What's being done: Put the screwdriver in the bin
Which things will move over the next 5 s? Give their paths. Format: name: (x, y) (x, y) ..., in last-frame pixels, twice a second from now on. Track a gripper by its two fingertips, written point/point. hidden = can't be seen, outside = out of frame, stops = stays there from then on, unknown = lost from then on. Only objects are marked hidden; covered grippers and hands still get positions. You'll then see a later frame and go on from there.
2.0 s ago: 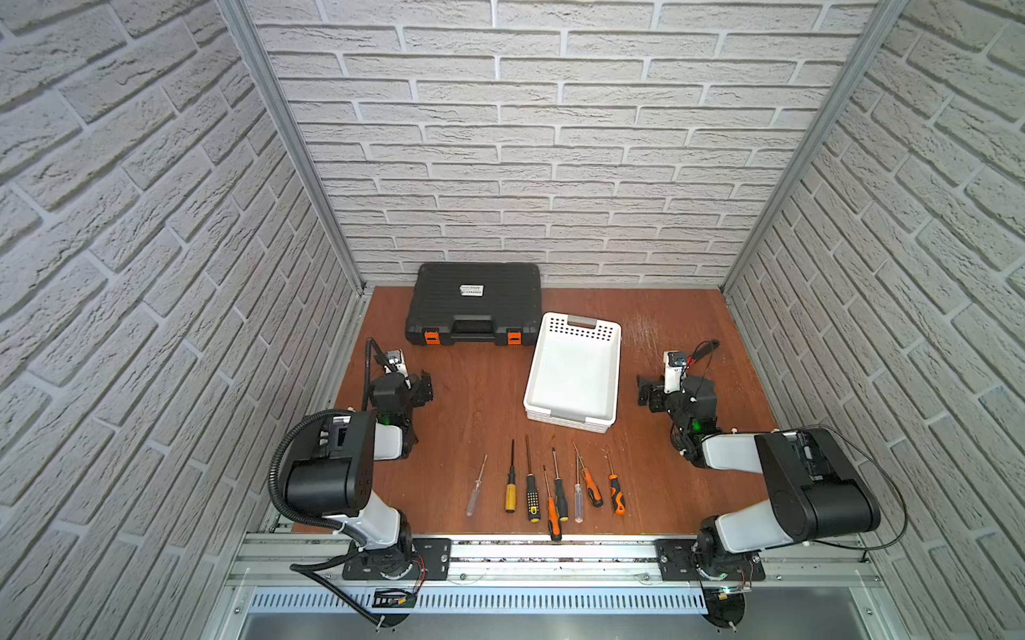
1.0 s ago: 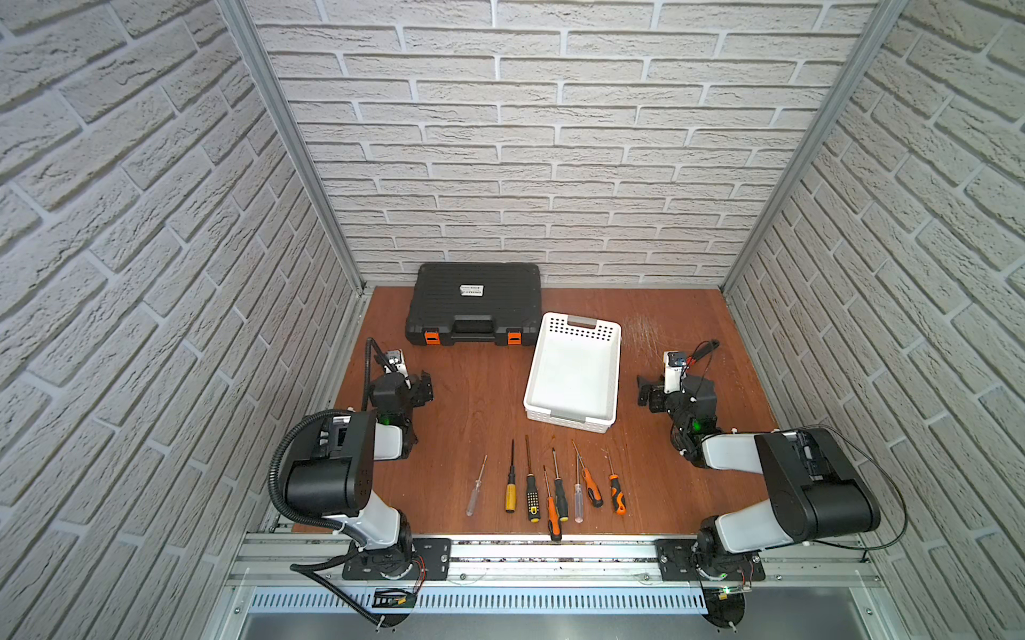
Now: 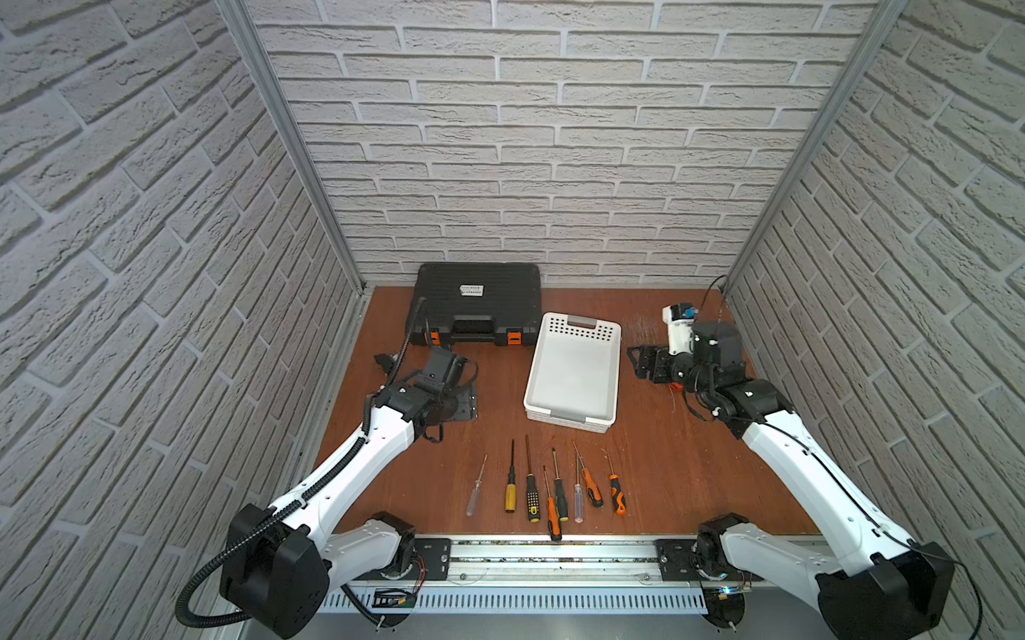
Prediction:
thin clear-handled screwdriver: (476, 486) (476, 486) (476, 486) (479, 483) hidden (549, 369) (552, 375) stops
left gripper: (458, 411)/(476, 411) (466, 489)/(487, 492) (468, 498)/(484, 499) (476, 491)/(484, 491) (528, 394)/(536, 394) (547, 378)/(555, 378) (549, 381)/(557, 381) (548, 380)/(561, 380) (541, 380)/(557, 380) (511, 396)/(528, 396) (495, 408)/(513, 408)
right gripper: (628, 354)/(639, 362) (594, 368)/(608, 374) (589, 368)/(605, 374) (588, 368)/(604, 374) (591, 368)/(605, 374) (607, 383)/(623, 389) (615, 408)/(631, 414) (617, 415)/(633, 421) (617, 427)/(633, 432) (612, 467)/(629, 469) (607, 488)/(626, 486)

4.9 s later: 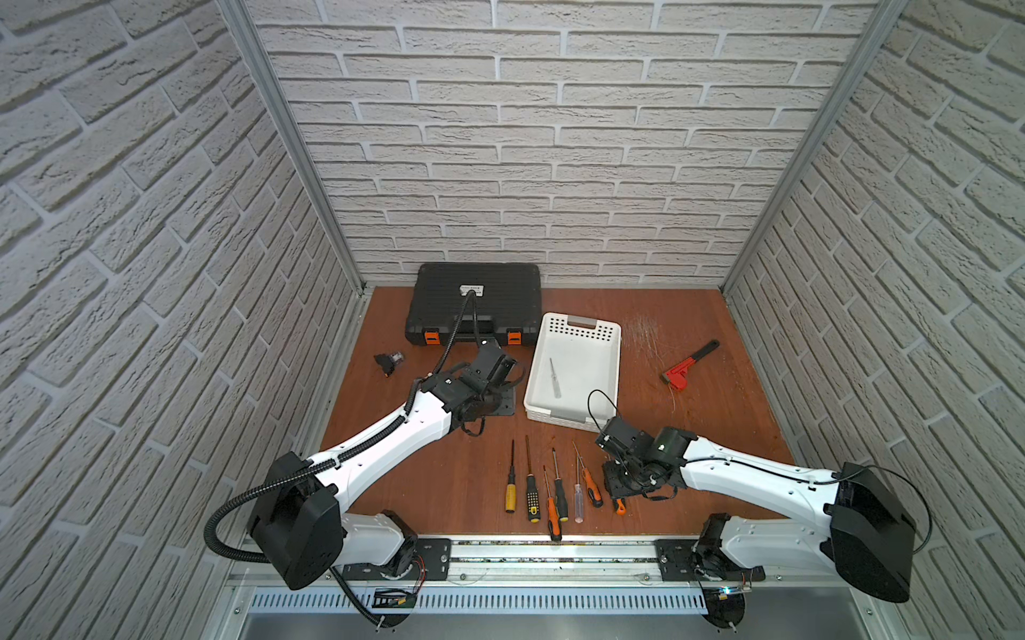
orange and black screwdriver: (615, 486) (615, 486) (616, 488) (639, 484) (627, 406) (581, 372) (570, 386) stops
left gripper: (497, 408)/(514, 408) (489, 408)/(506, 408) (481, 405)/(499, 405) (476, 402)/(494, 402) (474, 407)/(492, 407) (471, 416)/(489, 414) (472, 423)/(490, 421) (472, 425)/(490, 423) (485, 438)/(503, 438) (505, 483)/(524, 485) (505, 490)/(521, 492)
right gripper: (607, 486)/(626, 485) (607, 494)/(625, 491) (613, 494)/(623, 493) (634, 489)/(644, 487) (622, 409)/(632, 409) (576, 374)/(585, 374) (565, 386)/(575, 386) (561, 386)/(578, 386) (561, 363)/(577, 365) (564, 381)/(580, 386) (565, 383)/(581, 389)

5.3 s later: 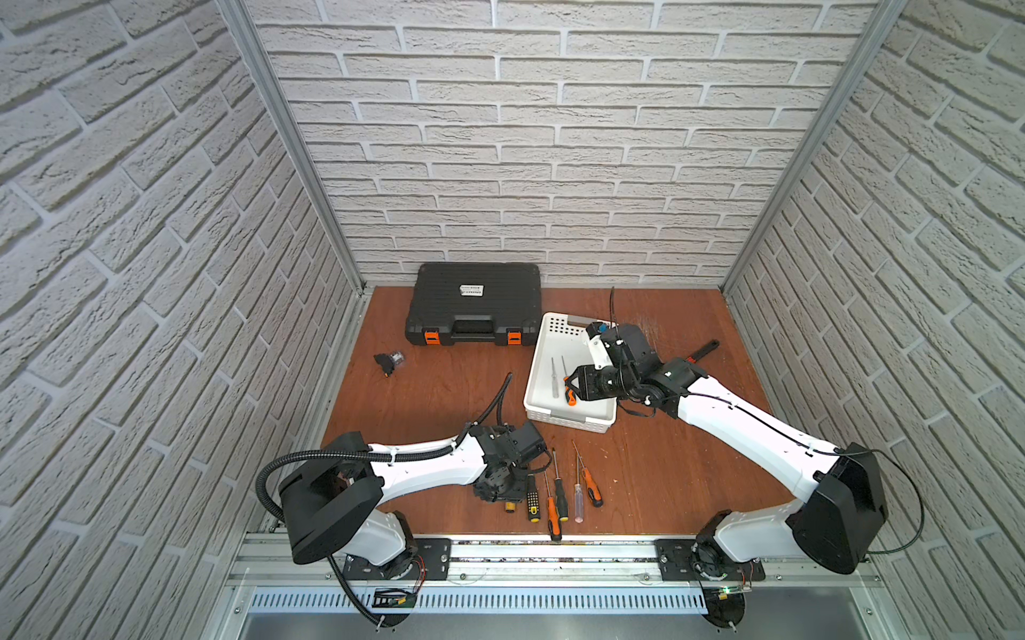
yellow-handled screwdriver: (511, 480) (498, 469) (482, 454) (506, 368) (563, 354) (581, 375) stops
left gripper: (505, 494)/(519, 496) (493, 483)/(505, 485) (477, 469)/(487, 470) (502, 381)/(511, 381) (559, 363)/(568, 363) (576, 383)/(586, 383) (572, 386)/(583, 386) (567, 385)/(582, 385) (548, 382)/(566, 383) (498, 411)/(516, 411) (481, 422)/(499, 422)
right gripper: (565, 384)/(581, 390) (565, 385)/(581, 391) (564, 386)/(580, 392) (578, 391)/(594, 398) (603, 408)/(619, 416) (609, 413)/(625, 421) (608, 414)/(624, 422) (603, 412)/(619, 420) (598, 415)/(614, 421) (589, 456)/(607, 457) (581, 484)/(600, 480)

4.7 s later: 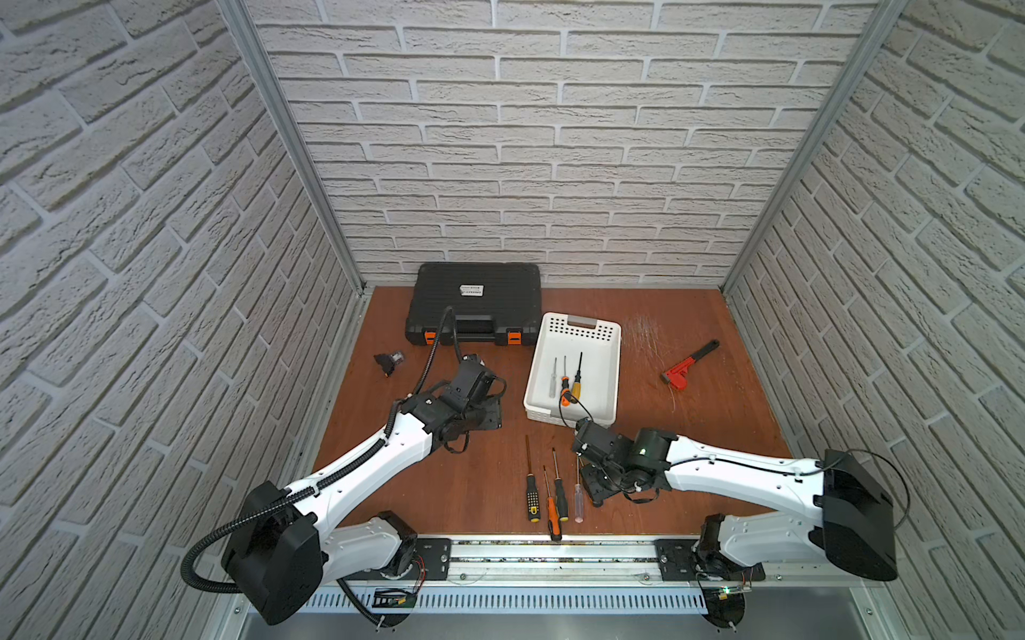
orange screwdriver with black end: (589, 482) (589, 482) (591, 482) (591, 482) (621, 471) (617, 420) (598, 383) (592, 387) stops
left gripper: (482, 422)/(500, 422) (481, 422)/(498, 422) (482, 422)/(499, 422) (484, 419)/(501, 419) (486, 417)/(503, 416) (483, 424)/(500, 421) (478, 434)/(496, 431) (477, 437)/(495, 434) (477, 437)/(495, 434) (489, 443)/(508, 441) (513, 474)/(532, 474)
right gripper: (583, 478)/(602, 475) (580, 488)/(599, 483) (585, 488)/(598, 485) (586, 488)/(597, 485) (616, 474)/(626, 473) (612, 422)/(622, 422) (593, 383)/(603, 383) (587, 387)/(597, 387) (582, 388)/(597, 389) (576, 374)/(592, 376) (580, 388)/(596, 392)

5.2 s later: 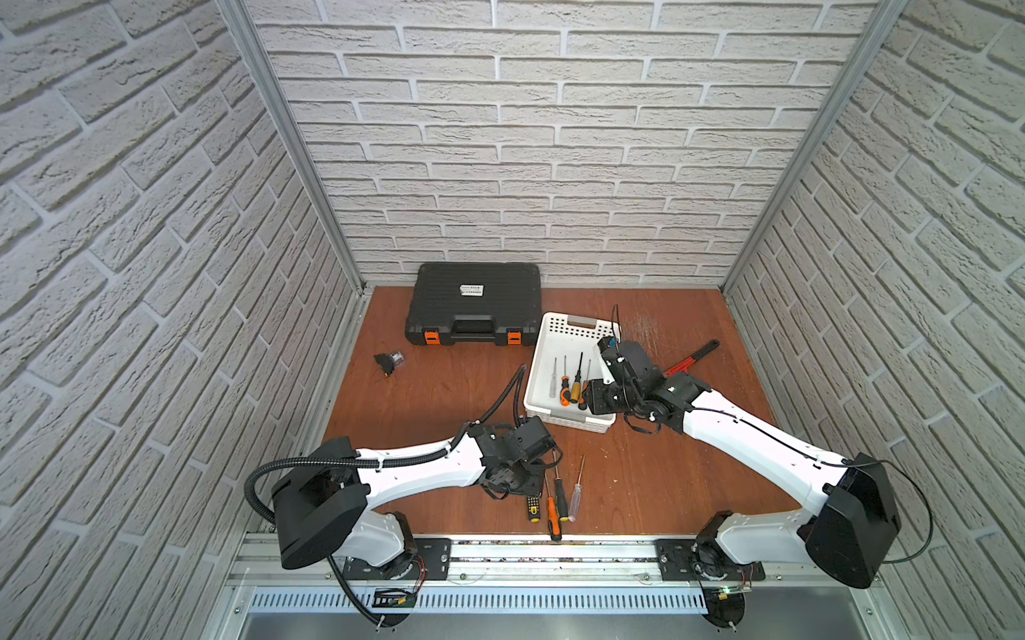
long black and yellow screwdriver: (532, 485) (530, 485) (527, 485) (505, 460) (498, 401) (536, 359) (553, 362) (551, 371) stops
left gripper: (524, 488)/(543, 490) (524, 496)/(541, 497) (522, 496)/(533, 498) (500, 473)/(512, 474) (492, 414)/(503, 414) (530, 369)/(540, 370) (546, 369)/(557, 371) stops

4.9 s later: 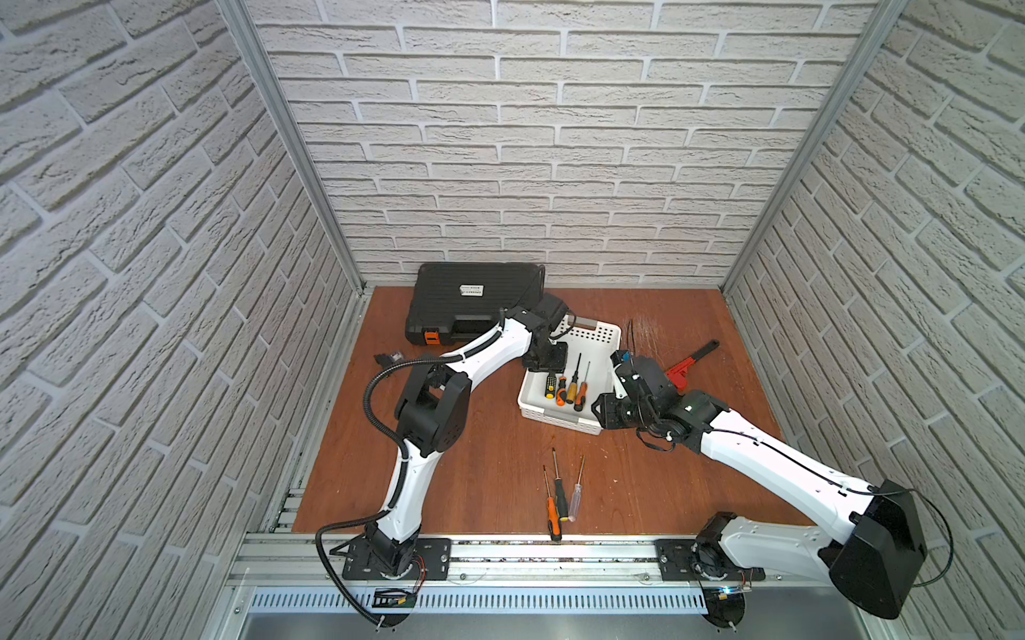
clear-handled screwdriver: (577, 491) (577, 491) (577, 491) (577, 491) (588, 489) (615, 471) (631, 422) (609, 390) (594, 385) (592, 392) (591, 395)
left gripper: (544, 366)/(562, 368) (520, 389)/(538, 389) (497, 413)/(514, 413) (488, 413)/(506, 413) (485, 411)/(503, 410) (485, 408)/(503, 407) (479, 402)/(496, 402) (473, 406)/(491, 405) (469, 415)/(487, 413) stops
right gripper: (591, 408)/(607, 414) (583, 458)/(599, 461) (570, 486)/(588, 486) (569, 498)/(586, 498) (583, 495)/(593, 495) (610, 476)/(619, 476) (626, 425)/(636, 425) (604, 393)/(614, 393) (589, 388)/(599, 388) (587, 392)/(598, 392) (583, 394)/(601, 395)

